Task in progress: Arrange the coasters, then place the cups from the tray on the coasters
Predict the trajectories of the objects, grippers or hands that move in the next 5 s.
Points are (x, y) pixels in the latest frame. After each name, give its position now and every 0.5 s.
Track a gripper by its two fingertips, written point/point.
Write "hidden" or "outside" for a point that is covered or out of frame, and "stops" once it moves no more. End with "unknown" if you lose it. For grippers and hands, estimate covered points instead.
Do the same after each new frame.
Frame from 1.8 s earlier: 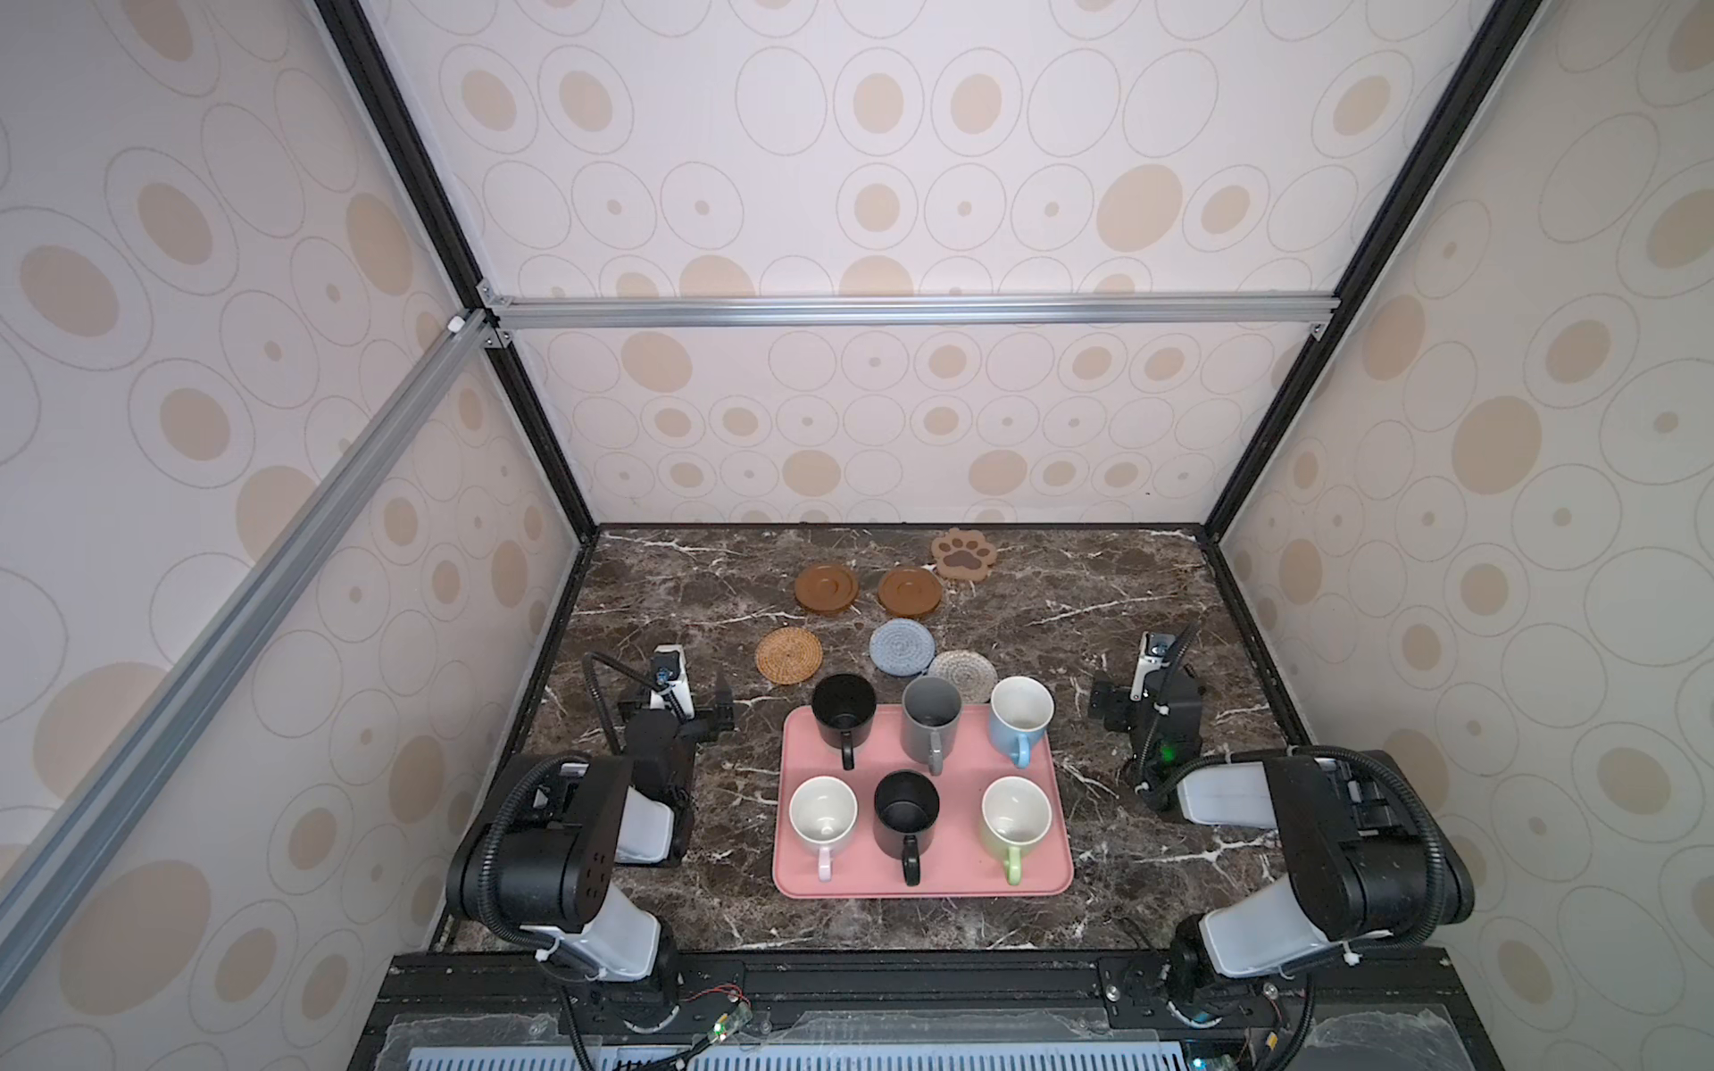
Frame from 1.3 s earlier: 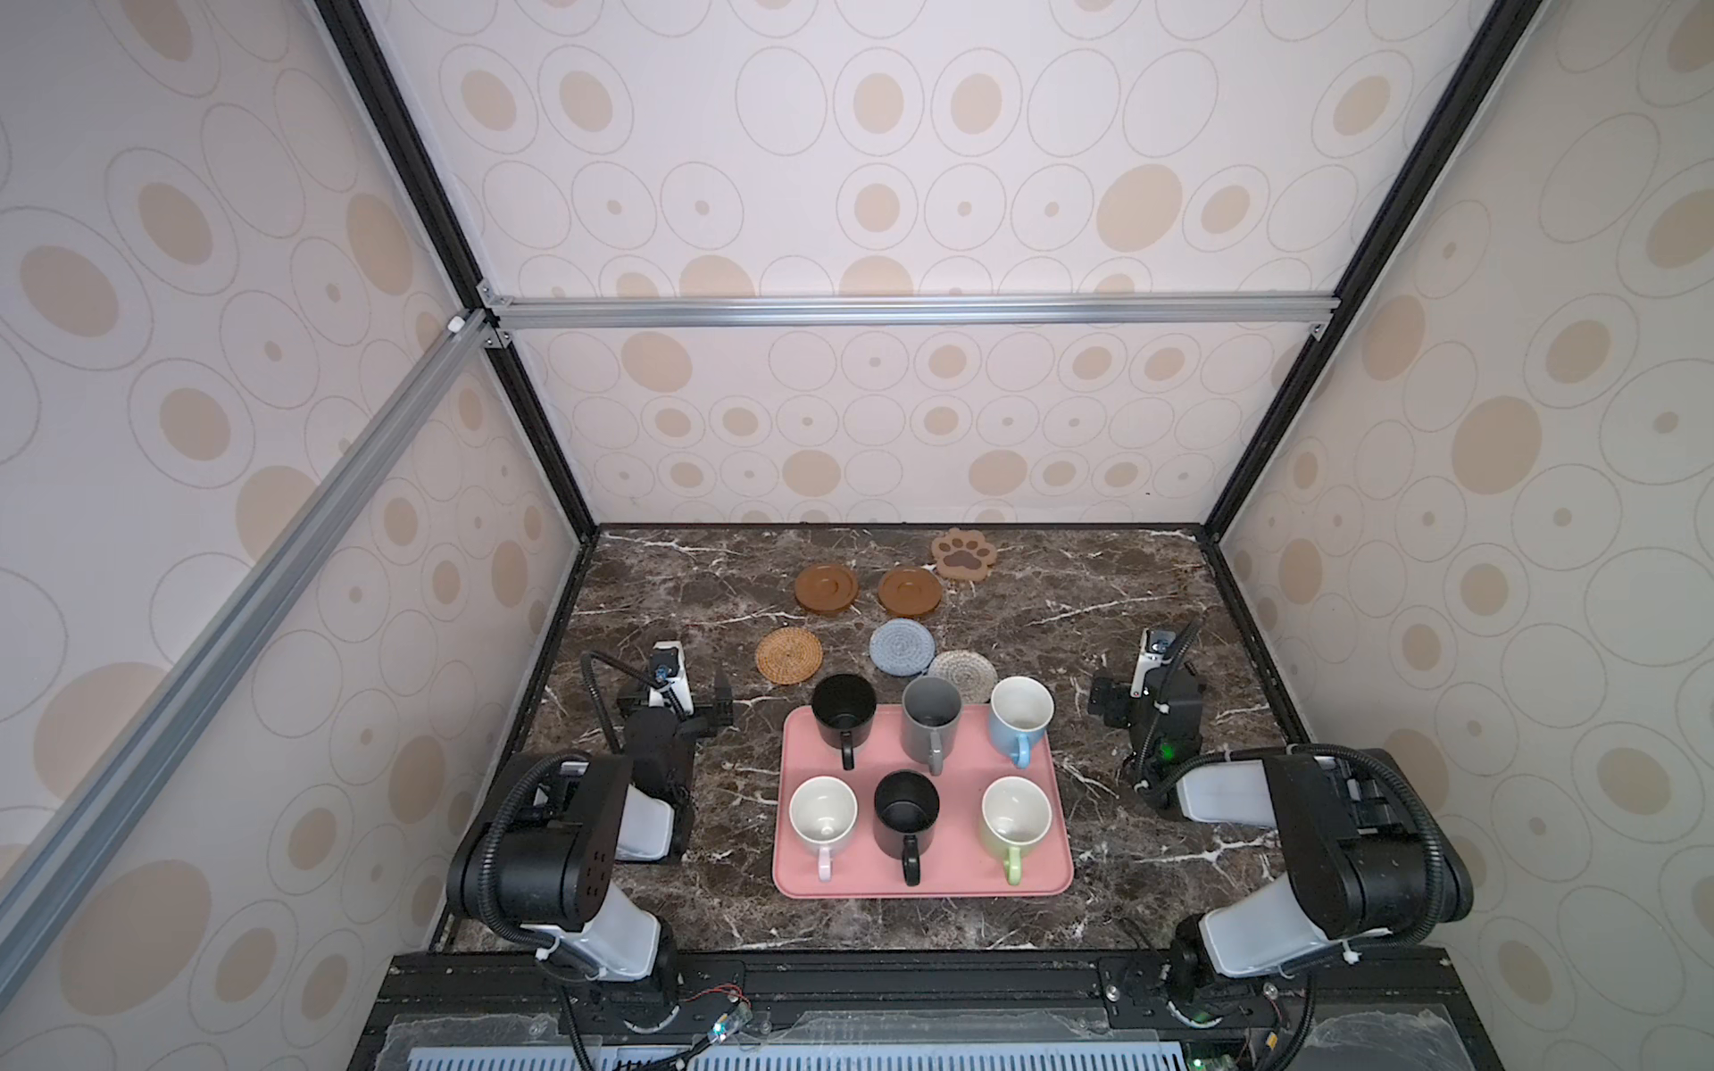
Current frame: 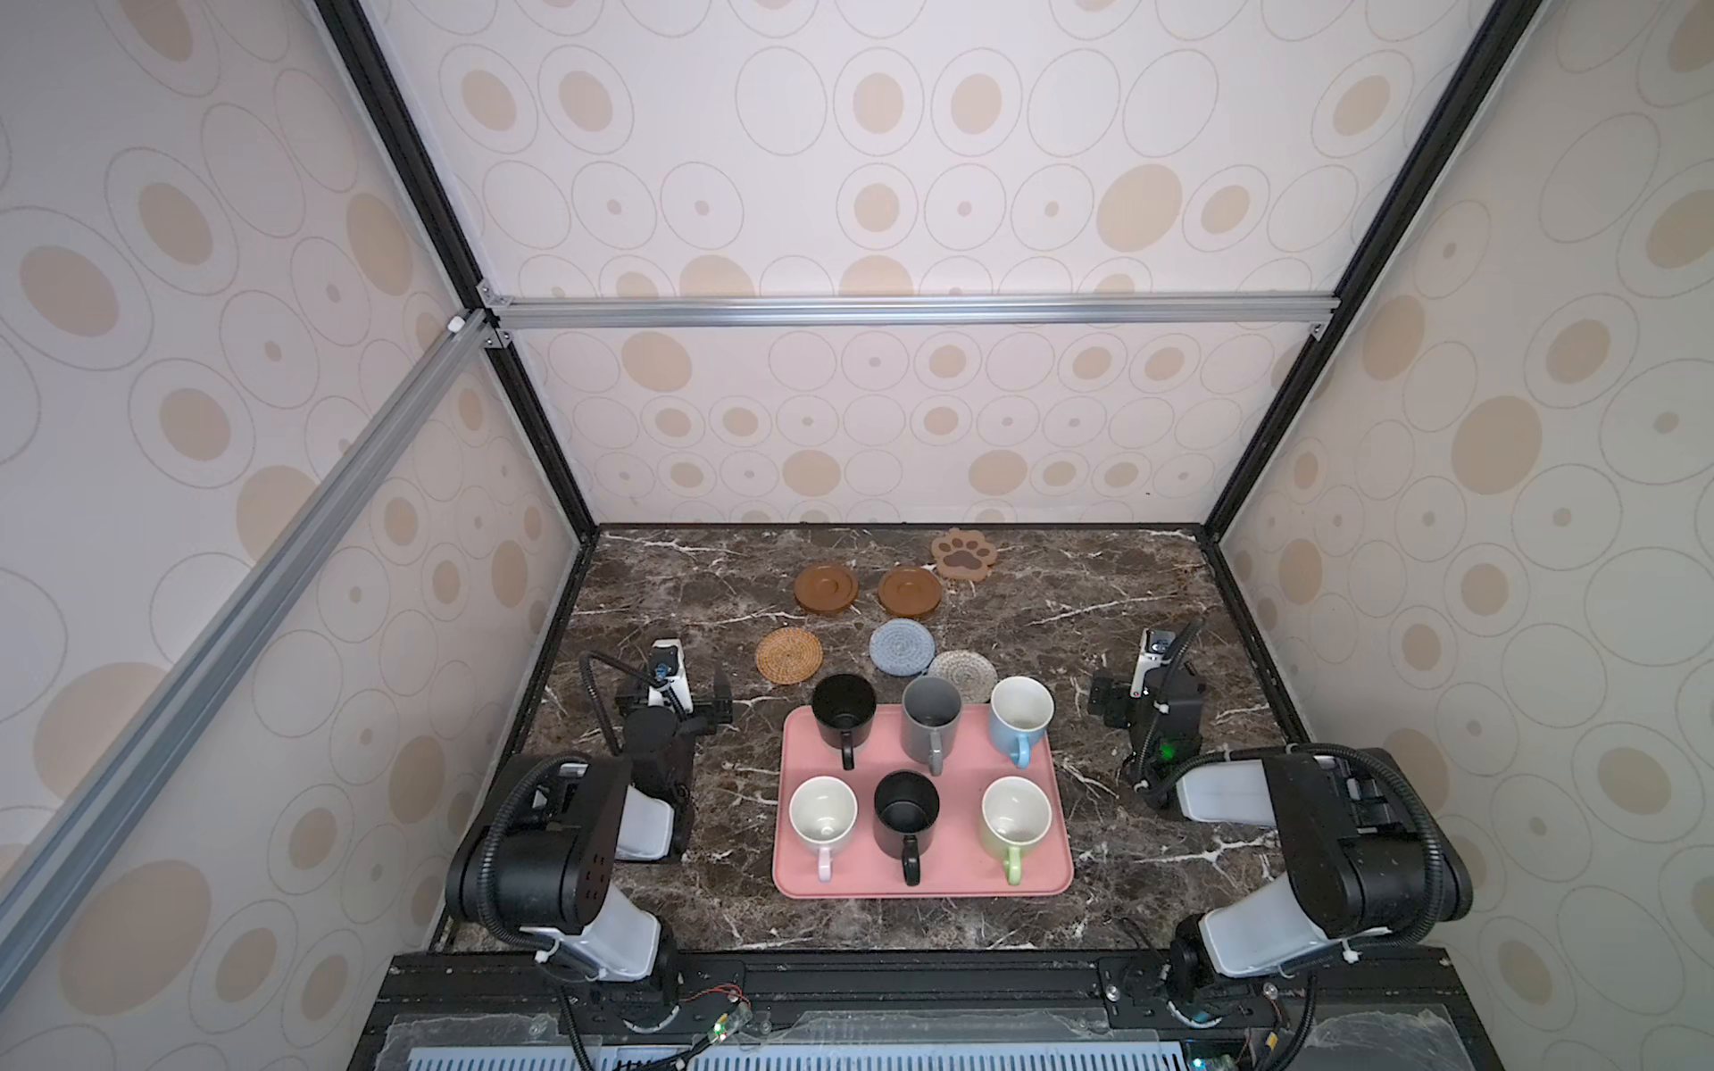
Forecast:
tan woven coaster: (787, 656) (787, 656) (787, 656) (789, 657) (789, 659) (781, 655) (759, 648) (728, 640) stops
left gripper: (720, 669)/(624, 677) (749, 616)/(688, 604) (808, 618)/(792, 582) (838, 631)/(830, 597) (843, 644)/(840, 609) (833, 646)/(832, 613) (809, 636)/(807, 605) (777, 627)/(769, 597) (771, 619)/(763, 589) (770, 603)/(758, 569) (799, 598)/(789, 563)
right gripper: (1101, 659)/(1192, 669) (1115, 647)/(1171, 669) (1108, 647)/(1116, 686) (1071, 661)/(1075, 699) (1063, 666)/(1066, 705) (1073, 665)/(1073, 707) (1078, 666)/(1078, 706) (1082, 664)/(1082, 704) (1086, 664)/(1086, 704) (1112, 669)/(1124, 712) (1108, 669)/(1138, 718)

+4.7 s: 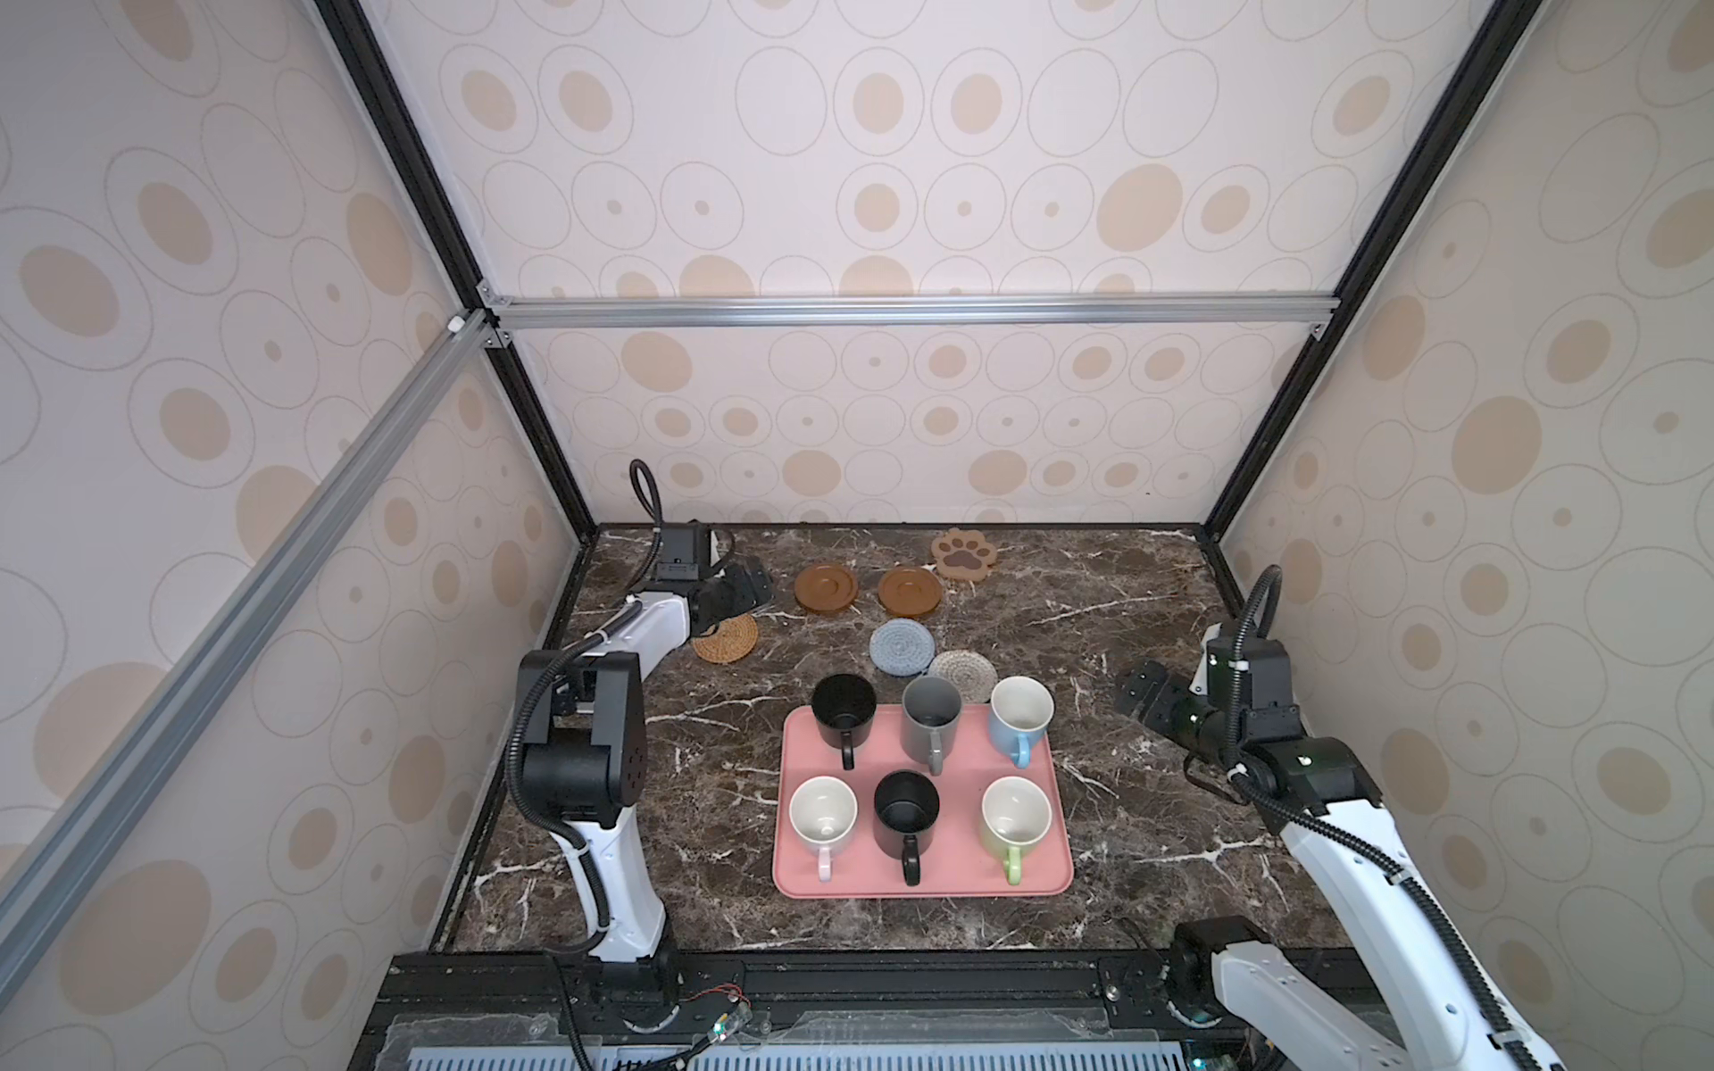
round brown wooden coaster: (825, 586) (825, 586) (825, 586) (825, 586) (823, 593) (818, 608) (812, 626) stops
left gripper: (769, 594)/(755, 560) (819, 600)/(811, 565) (853, 586)/(843, 552) (870, 577)/(855, 545) (867, 576)/(846, 541) (861, 590)/(839, 554) (855, 607)/(834, 570) stops
right gripper: (1127, 672)/(1146, 718) (1095, 667)/(1133, 718) (1086, 669)/(1135, 722) stops

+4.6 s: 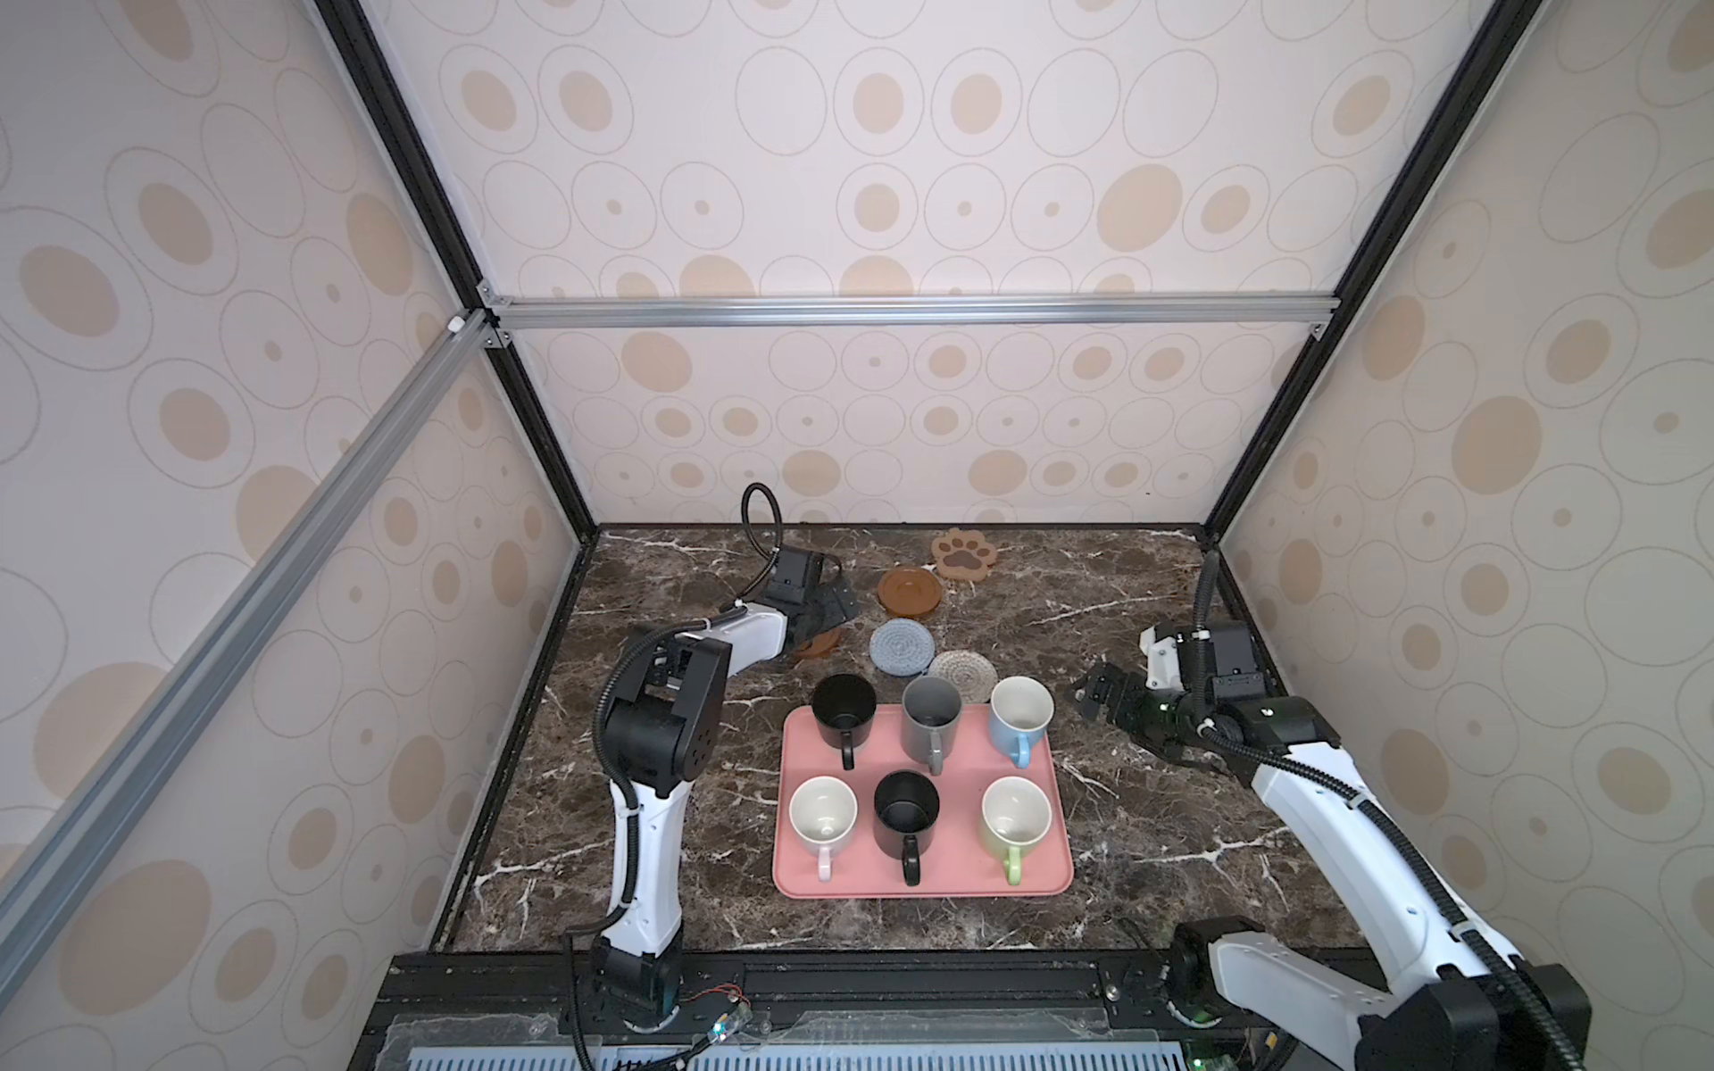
left gripper: (860, 610)/(841, 576) (862, 605)/(845, 570) (864, 599)/(850, 565) (856, 591)/(845, 554) (873, 605)/(868, 568) (900, 605)/(895, 568) (927, 615)/(926, 580) (938, 617)/(940, 583) (938, 632)/(942, 600) (929, 644)/(938, 616) (929, 628)/(931, 596)
right gripper: (1079, 683)/(1141, 742) (1083, 677)/(1140, 735) (1086, 672)/(1139, 728) (1083, 643)/(1129, 697) (1074, 632)/(1127, 685) (1053, 621)/(1106, 669) (1042, 632)/(1103, 674) (1021, 620)/(1081, 657) (1006, 619)/(1068, 650) stops

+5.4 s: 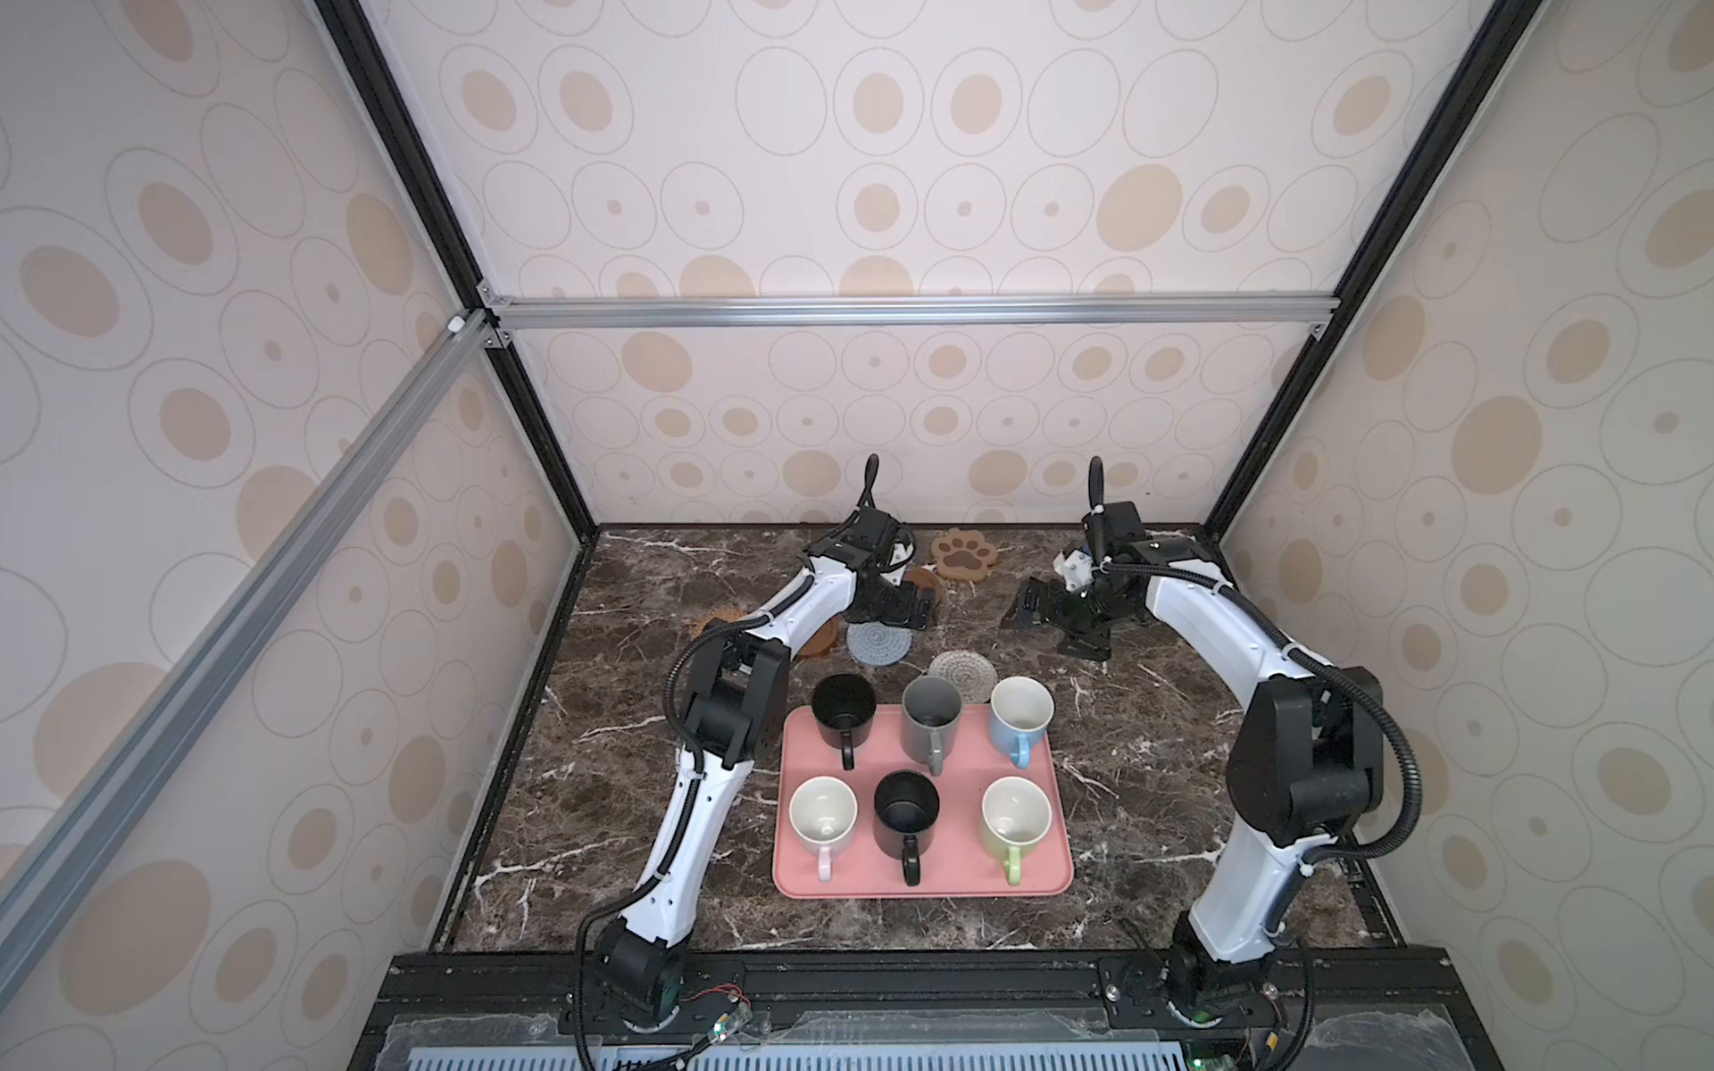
left gripper: (927, 624)/(929, 592) (927, 616)/(929, 584) (918, 635)/(926, 606) (927, 639)/(935, 607) (933, 635)/(939, 601) (935, 632)/(940, 600) (927, 557)/(921, 519) (830, 574)/(817, 541) (809, 597)/(798, 563) stops
right gripper: (1002, 619)/(1061, 648) (1002, 619)/(1061, 648) (1002, 619)/(1061, 648) (1002, 621)/(1061, 648) (1002, 621)/(1061, 648) (1002, 619)/(1061, 645) (1007, 554)/(1053, 589) (952, 546)/(994, 585) (915, 537)/(950, 580) (912, 547)/(948, 590) (908, 557)/(945, 600)

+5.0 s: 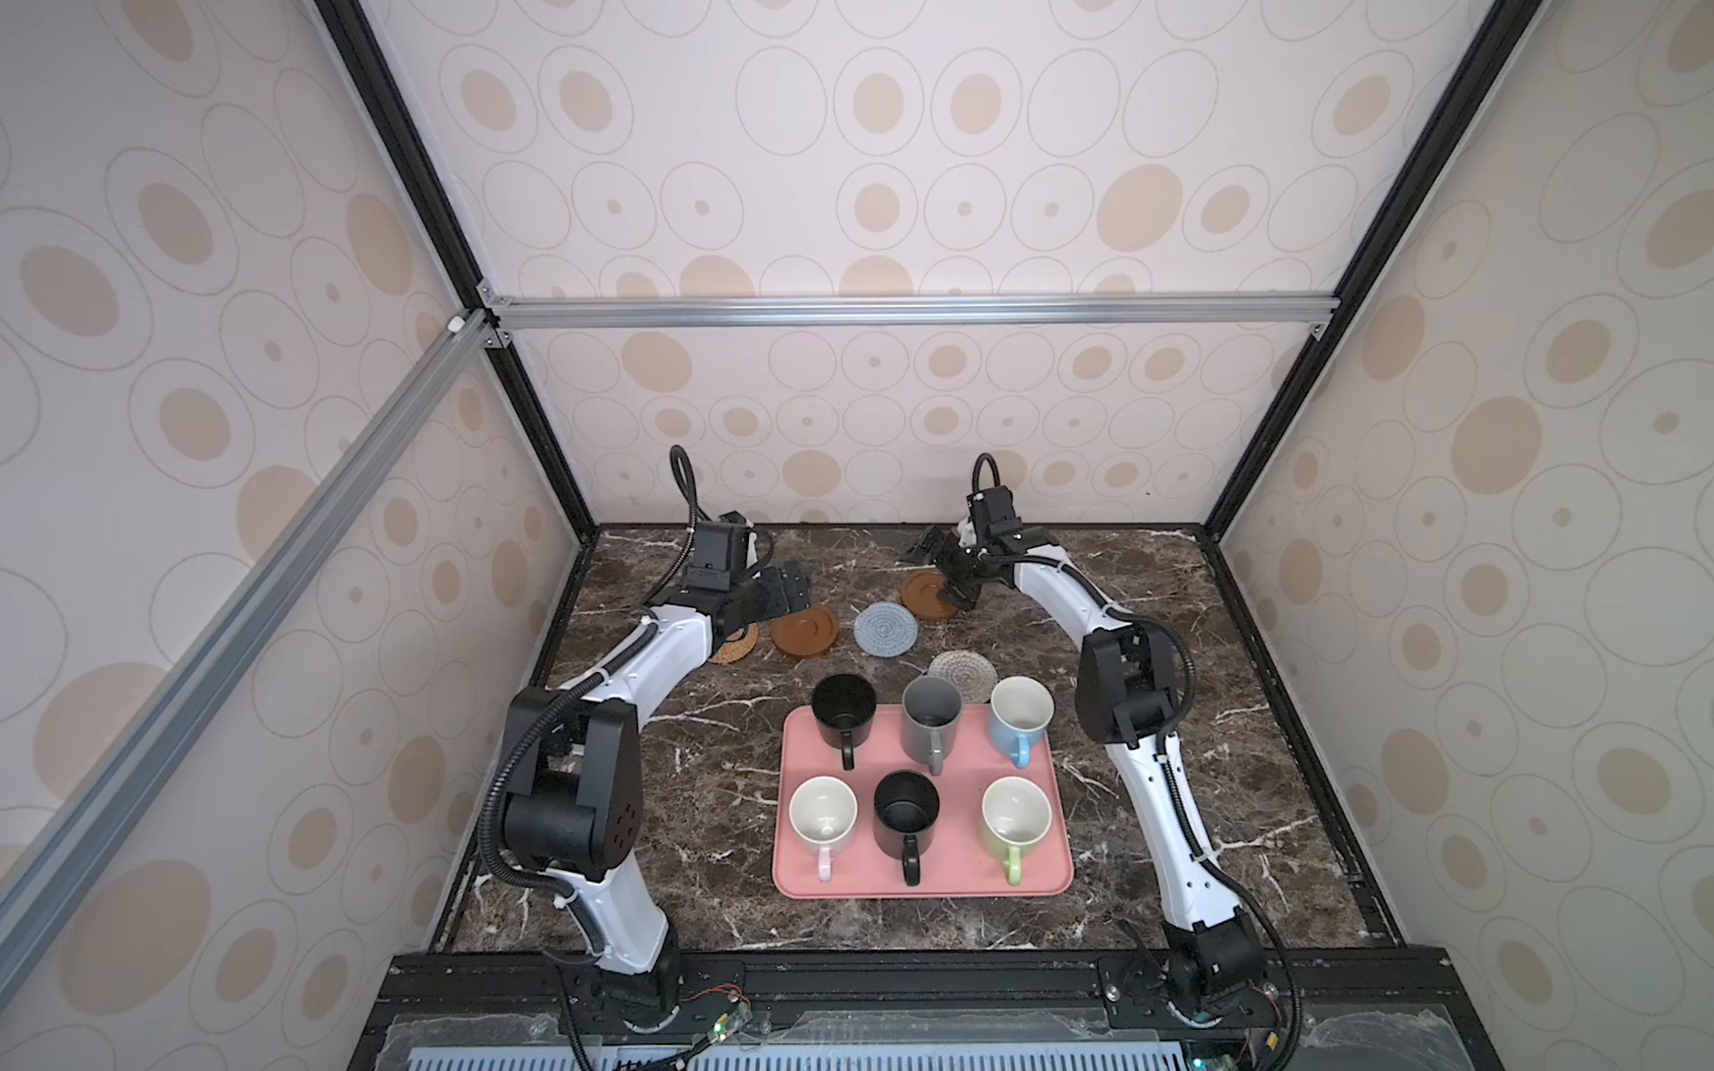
round brown wooden coaster: (932, 594) (1007, 624) (1047, 635) stops
cream woven coaster: (961, 677) (961, 677) (961, 677) (961, 677) (961, 677) (961, 677) (960, 654) (959, 632) stops
right gripper: (908, 557)/(945, 600) (969, 584)/(1015, 621) (1004, 597)/(1053, 629) (991, 570)/(1032, 609) (948, 606)/(990, 635) (931, 633)/(976, 662) (928, 617)/(973, 647) (927, 597)/(972, 629) stops

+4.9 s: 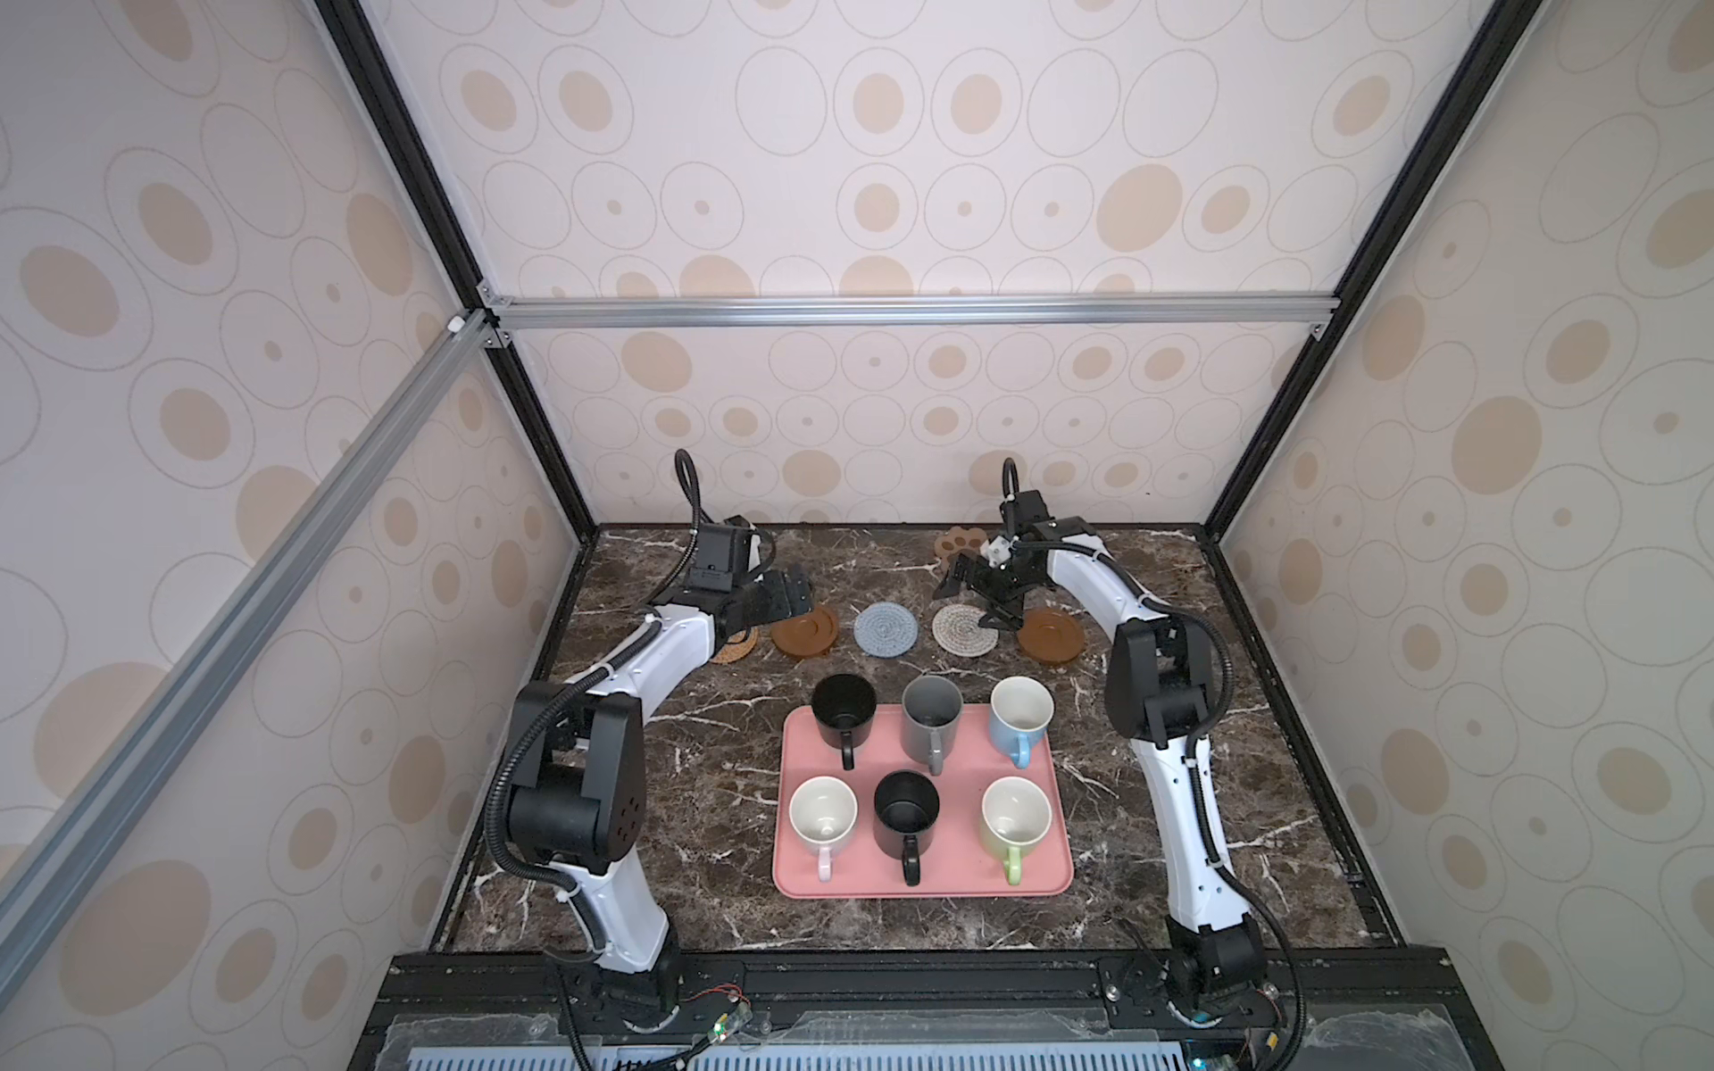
round brown wooden coaster: (1050, 635) (1050, 635) (1050, 635) (1050, 635) (1050, 635) (1050, 635) (1050, 635) (1055, 640) (1068, 653) (1077, 667) (1082, 677)
paw-shaped cork coaster: (964, 554) (964, 554) (964, 554) (964, 554) (966, 554) (970, 557) (988, 572) (1012, 587) (1038, 602) (1049, 615) (1053, 624)
right gripper: (935, 592)/(980, 624) (935, 592)/(980, 624) (932, 544)/(967, 581) (935, 493)/(953, 538) (939, 496)/(959, 544) (945, 501)/(967, 552) (957, 514)/(980, 565) (975, 527)/(1002, 578) (995, 541)/(1028, 592) (1001, 556)/(1036, 605) (998, 571)/(1036, 616)

